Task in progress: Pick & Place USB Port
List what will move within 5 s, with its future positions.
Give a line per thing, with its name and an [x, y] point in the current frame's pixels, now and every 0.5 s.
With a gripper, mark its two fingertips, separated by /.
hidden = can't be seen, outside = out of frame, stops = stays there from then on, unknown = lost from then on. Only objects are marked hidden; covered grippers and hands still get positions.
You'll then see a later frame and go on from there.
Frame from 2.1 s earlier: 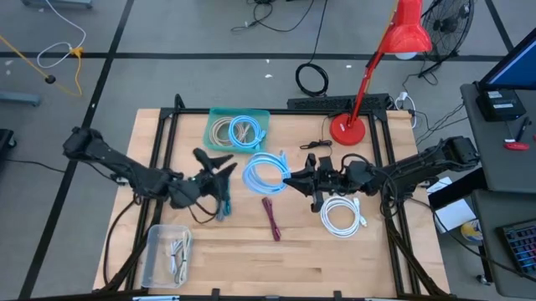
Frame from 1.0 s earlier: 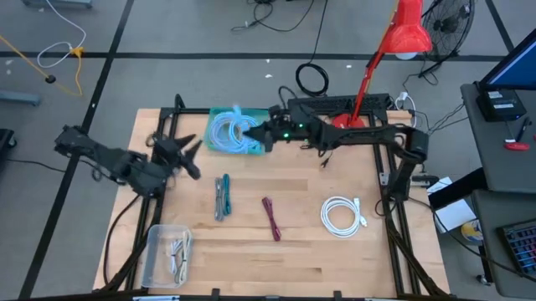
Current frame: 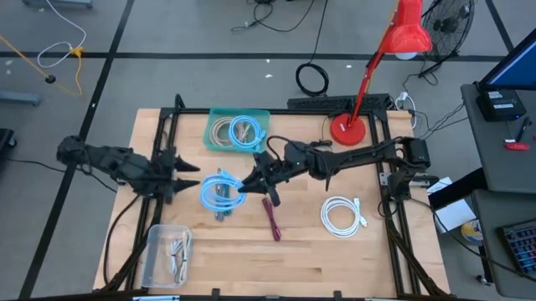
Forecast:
light blue coiled cable: [222, 191] [224, 200] [226, 206] [226, 201] [226, 196] [226, 192] [226, 185] [222, 157] [225, 139] [234, 136] [243, 132]
robot's left gripper: [201, 170]/[201, 182] [212, 193]/[204, 211] [219, 201]/[207, 222] [226, 209]/[214, 229] [225, 207]/[220, 218] [222, 194]/[221, 198] [222, 197]/[221, 199] [216, 158]/[216, 159] [222, 138]/[222, 139] [237, 126]/[237, 126] [239, 131]/[239, 131]
robot's right gripper: [238, 189]/[238, 188] [242, 208]/[242, 207] [244, 204]/[243, 202] [243, 197]/[243, 195] [243, 197]/[243, 195] [243, 193]/[243, 191] [244, 187]/[245, 178] [254, 193]/[257, 177] [257, 208]/[258, 192] stops

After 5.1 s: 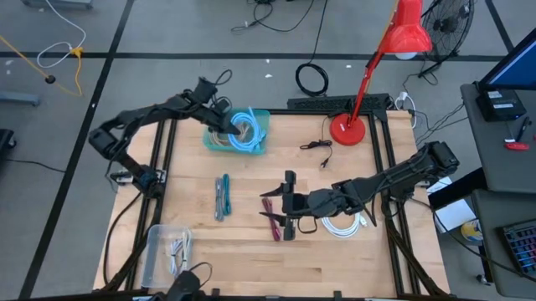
robot's left gripper: [239, 133]/[239, 133] [245, 126]/[245, 125] [246, 133]/[247, 133] [246, 133]/[247, 133] [243, 132]/[247, 132] [218, 121]/[225, 123] [217, 123]/[218, 123] [226, 126]/[226, 126] [232, 128]/[232, 128] [218, 115]/[218, 115] [209, 140]/[209, 140]

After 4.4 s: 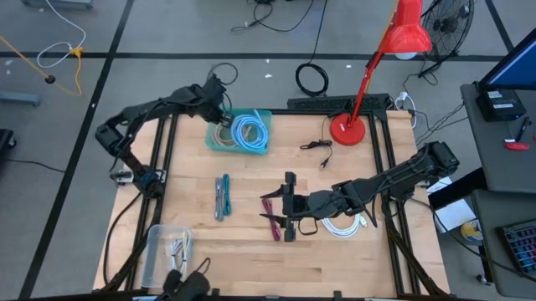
gray bundled USB cable: [219, 199] [219, 199] [219, 199] [219, 199] [219, 199] [219, 199] [219, 199] [219, 199] [216, 198] [204, 202] [187, 219]
robot's left gripper: [220, 119]/[220, 119] [213, 132]/[213, 132] [202, 174]/[202, 174] [217, 203]/[217, 203] [221, 205]/[221, 205] [223, 203]/[225, 204] [207, 189]/[214, 194] [210, 194]/[218, 200] [212, 197]/[216, 201] [204, 198]/[205, 198] [186, 214]/[187, 214]
robot's right gripper: [260, 214]/[260, 198] [261, 217]/[262, 201] [266, 228]/[265, 212] stops

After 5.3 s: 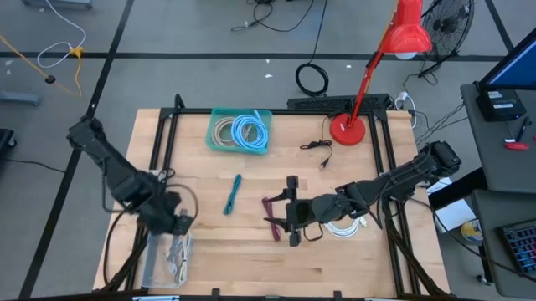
gray bundled USB cable: [177, 237] [164, 255] stops
maroon bundled USB cable: [271, 219] [271, 219] [271, 219] [271, 219] [271, 219] [271, 219] [271, 219] [271, 219] [271, 219] [269, 219] [258, 205]
robot's left gripper: [178, 233]/[179, 234] [165, 251]/[166, 251] [158, 256]/[159, 256] [158, 252]/[160, 252] [156, 253]/[164, 255] [167, 257]/[174, 260] [198, 228]/[200, 235] [205, 208]/[207, 216] [207, 211]/[209, 220] [207, 212]/[209, 220] [207, 207]/[210, 215]
robot's right gripper: [264, 219]/[263, 203] [261, 209]/[261, 194] [260, 209]/[261, 193] [260, 209]/[260, 193] [260, 209]/[260, 193] [261, 209]/[261, 194] [273, 195]/[278, 184] [275, 220]/[280, 211] [269, 224]/[275, 215] [269, 225]/[275, 217] [261, 223]/[262, 222]

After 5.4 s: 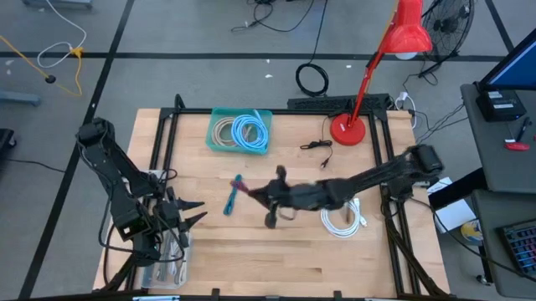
maroon bundled USB cable: [246, 191] [250, 185] [250, 196] [247, 197] [246, 195] [244, 196] [235, 196] [205, 202] [184, 249] [175, 258] [171, 258]
robot's left gripper: [205, 204]/[208, 213] [210, 178]/[216, 185] [243, 204]/[243, 215] [249, 198]/[248, 209] [256, 198]/[255, 209] [265, 203]/[264, 209] [256, 201]/[256, 203] [215, 211]/[215, 212] [189, 260]/[191, 260] [171, 261]/[173, 262] [167, 260]/[169, 260]
robot's right gripper: [249, 196]/[249, 195] [253, 185]/[253, 184] [252, 197]/[252, 196] [252, 200]/[252, 199] [247, 195]/[247, 195] [247, 196]/[247, 195] [251, 188]/[252, 179] [267, 152]/[276, 140] stops

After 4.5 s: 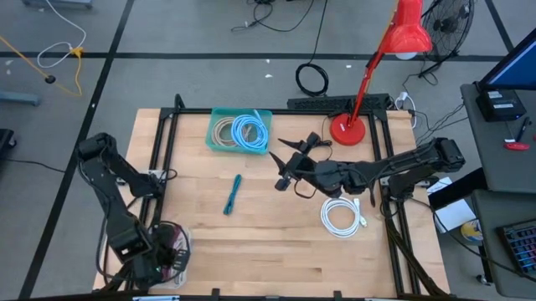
robot's left gripper: [171, 261]/[173, 262] [167, 260]/[169, 260] [167, 264]/[168, 264] [167, 268]/[168, 268] [167, 271]/[169, 272] [167, 274]/[168, 274] [167, 270]/[168, 271] [164, 274]/[166, 274] [162, 272]/[168, 275] [173, 269]/[179, 272] [195, 269]/[199, 274]

